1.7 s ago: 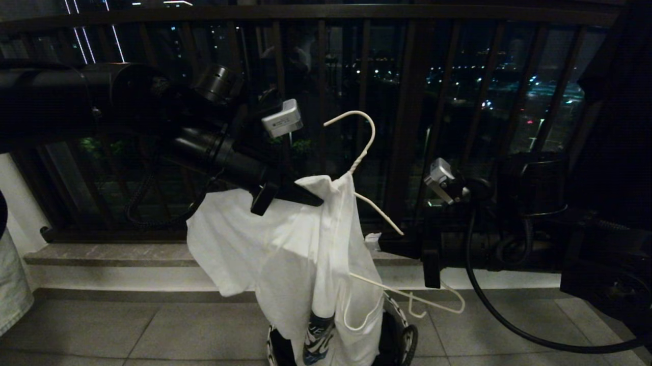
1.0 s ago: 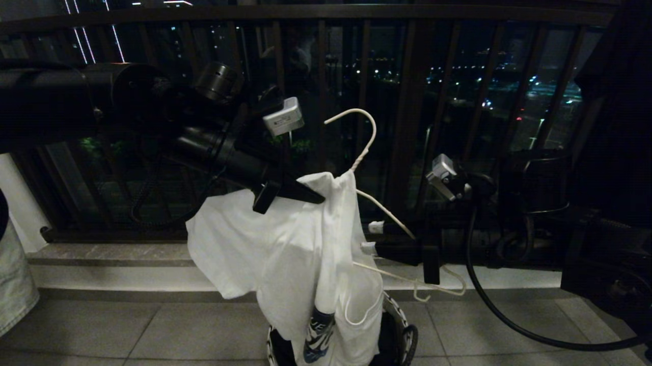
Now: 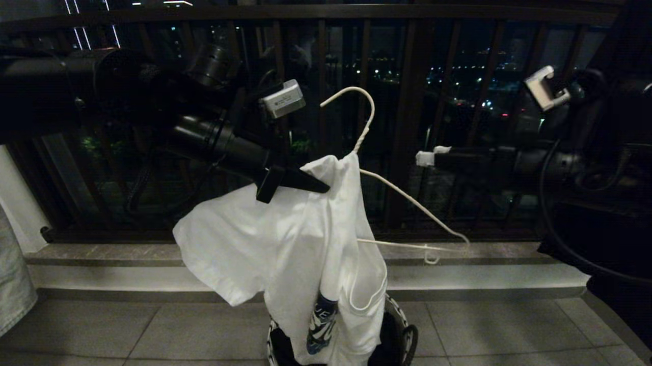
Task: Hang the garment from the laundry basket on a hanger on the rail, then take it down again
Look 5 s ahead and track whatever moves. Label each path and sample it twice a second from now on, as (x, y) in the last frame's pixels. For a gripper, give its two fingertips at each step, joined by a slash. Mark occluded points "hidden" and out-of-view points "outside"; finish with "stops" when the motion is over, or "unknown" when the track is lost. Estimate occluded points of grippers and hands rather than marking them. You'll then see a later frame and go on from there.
white printed T-shirt: (295, 258) (294, 248) (291, 245) (287, 249) (288, 248) (288, 247) (288, 245) (290, 244) (294, 244) (298, 244) (301, 242)
cream wire hanger: (349, 191) (347, 175) (344, 170) (339, 176) (338, 173) (337, 172) (336, 169) (335, 167) stops
robot's left gripper: (327, 180)/(328, 184) (325, 168)/(327, 171) (325, 161)/(327, 164) (320, 173)/(322, 176) (320, 168)/(322, 170) (320, 169)/(322, 171) (317, 164)/(319, 166) (316, 164)/(319, 166) stops
robot's right gripper: (420, 159)/(436, 154) (482, 167)/(486, 168) (464, 250)/(465, 250) (414, 256)/(415, 256) (400, 266)/(402, 267) (371, 260)/(401, 269) (359, 258)/(401, 270) (371, 264)/(391, 270) (402, 253)/(403, 254) (414, 234)/(415, 234) (428, 223)/(428, 224)

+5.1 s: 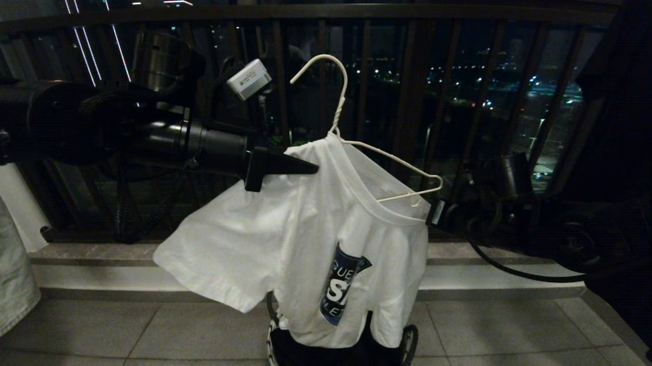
white printed T-shirt: (303, 242) (312, 244) (321, 246) (331, 246) (332, 244) (336, 240) (344, 234) (365, 230) (383, 214) (395, 220) (394, 215)
cream wire hanger: (332, 164) (337, 172) (344, 181) (351, 183) (351, 185) (351, 179) (353, 168) (366, 163) (372, 155) (378, 156) (379, 153)
robot's left gripper: (313, 161)/(315, 163) (316, 167)/(318, 169) (320, 177)/(322, 179) (328, 180)/(330, 182) (329, 181)/(331, 183) (329, 179)/(331, 181) (337, 163)/(339, 164) (355, 160)/(358, 162) (357, 146)/(361, 147) stops
robot's right gripper: (431, 220)/(432, 221) (440, 208)/(441, 208) (452, 197)/(452, 198) (453, 176)/(453, 176) (438, 158)/(439, 159) (431, 148)/(432, 148) (422, 135)/(423, 135) (412, 136)/(413, 136) (405, 143)/(406, 143) (377, 145)/(378, 146) (370, 128)/(371, 128)

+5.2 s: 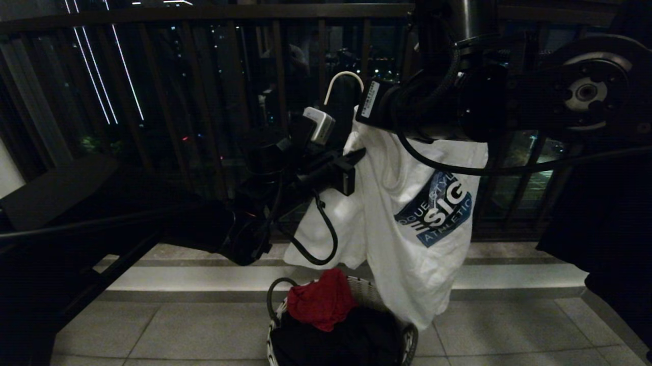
white printed T-shirt: (392, 211) (393, 211) (393, 208) (390, 203) (380, 197) (376, 196) (372, 205) (374, 225) (378, 240) (382, 252) (382, 254)
cream wire hanger: (379, 150) (380, 149) (378, 144) (373, 137) (367, 130) (363, 131) (361, 142) (360, 162) (361, 176) (363, 187) (363, 189)
robot's left gripper: (362, 144)/(366, 146) (362, 142)/(366, 144) (361, 138)/(365, 139) (357, 130)/(360, 131) (355, 127)/(359, 128) (352, 126)/(356, 127) (351, 139)/(354, 141) (350, 165)/(352, 167) (344, 186)/(345, 188) (341, 193)/(341, 195) (341, 197)/(341, 199)
robot's right gripper: (370, 120)/(371, 120) (369, 119)/(370, 120) (355, 116)/(382, 125) (352, 117)/(398, 131) (351, 132)/(408, 147) (399, 138)/(437, 146) (450, 135)/(451, 135) (470, 153)/(471, 153) (485, 166)/(493, 163) (470, 178)/(505, 157) (469, 197)/(493, 159)

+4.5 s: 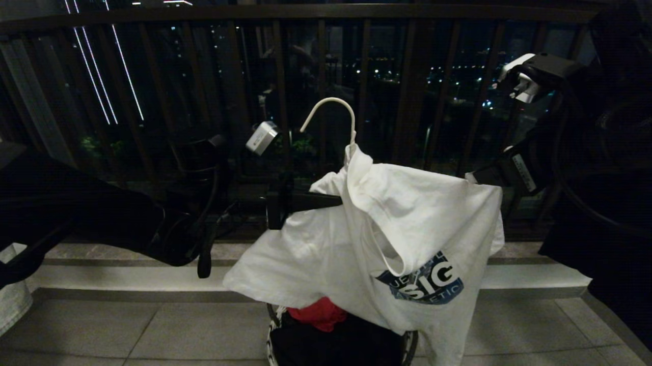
white printed T-shirt: (382, 253) (382, 254) (382, 255) (382, 256) (383, 258) (384, 259) (385, 258) (377, 254) (369, 251) (369, 250) (379, 252)
cream wire hanger: (363, 188) (363, 189) (364, 190) (365, 191) (366, 192) (369, 190) (371, 187) (367, 185) (364, 183) (367, 181) (377, 184)
robot's left gripper: (341, 193)/(341, 195) (341, 197)/(341, 200) (340, 198)/(340, 200) (339, 197)/(339, 200) (339, 193)/(339, 195) (338, 185)/(338, 188) (335, 181)/(335, 189) (326, 167)/(325, 185) (315, 154)/(314, 175) (295, 140)/(293, 155) (235, 147)/(235, 147)
robot's right gripper: (470, 179)/(505, 157) (468, 198)/(490, 159) (441, 202)/(457, 157) (416, 222)/(429, 173) (405, 215)/(410, 192) (404, 204)/(405, 201) (407, 202)/(407, 199) (401, 208)/(401, 205) (398, 210)/(398, 207) (400, 203)/(400, 200) (417, 187)/(418, 185)

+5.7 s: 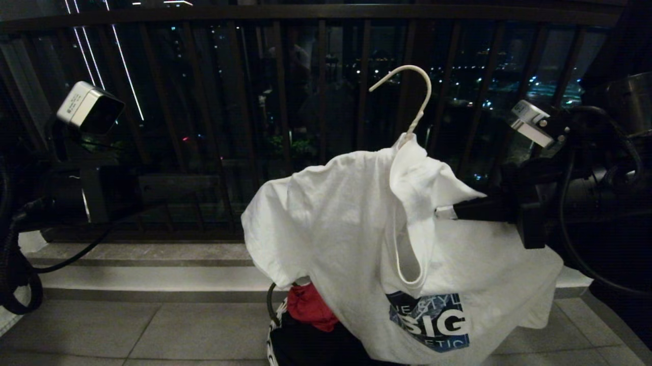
white printed T-shirt: (403, 257) (406, 273) (403, 289) (401, 293) (398, 298) (399, 300) (401, 300) (403, 300) (404, 301) (405, 302) (410, 308)
cream wire hanger: (404, 188) (410, 210) (410, 227) (410, 231) (410, 236) (412, 238) (415, 238) (417, 238) (418, 241) (420, 243) (428, 256)
robot's right gripper: (440, 212)/(440, 210) (444, 235)/(444, 233) (453, 252)/(452, 248) (455, 260)/(454, 256) (458, 261)/(458, 257) (465, 265)/(464, 261) (475, 267)/(473, 263) (481, 268)/(480, 263) (484, 271)/(482, 267) (485, 274)/(484, 270) (486, 283)/(484, 278)

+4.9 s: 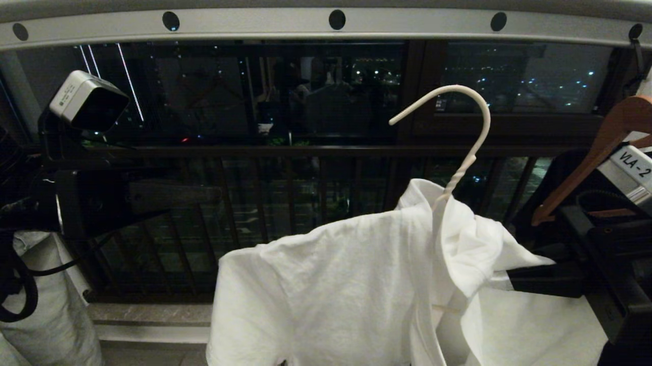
white printed T-shirt: (405, 303) (423, 320) (440, 334) (423, 310) (414, 301) (413, 301) (409, 296) (401, 285) (383, 269) (357, 250) (341, 239)
cream wire hanger: (421, 245) (449, 285) (477, 317) (472, 277) (459, 263) (456, 263) (453, 245) (450, 210) (425, 177) (381, 146) (354, 127)
robot's left gripper: (218, 188)/(217, 189) (219, 188)/(218, 188) (220, 188)/(218, 188) (221, 189)/(219, 189) (222, 190)/(221, 190) (225, 193)/(223, 193) (223, 192)/(222, 193) (221, 193)/(219, 194) (205, 187)/(202, 187) (173, 177)/(169, 178) (113, 153)/(106, 154)
robot's right gripper: (485, 277)/(484, 272) (498, 324)/(495, 319) outside (558, 341)/(554, 333) (538, 322)/(535, 316) (537, 323)/(534, 316) (536, 319)/(533, 312) (525, 286)/(522, 280) (495, 255)/(493, 250) (420, 195)/(422, 191) (381, 183)/(384, 180)

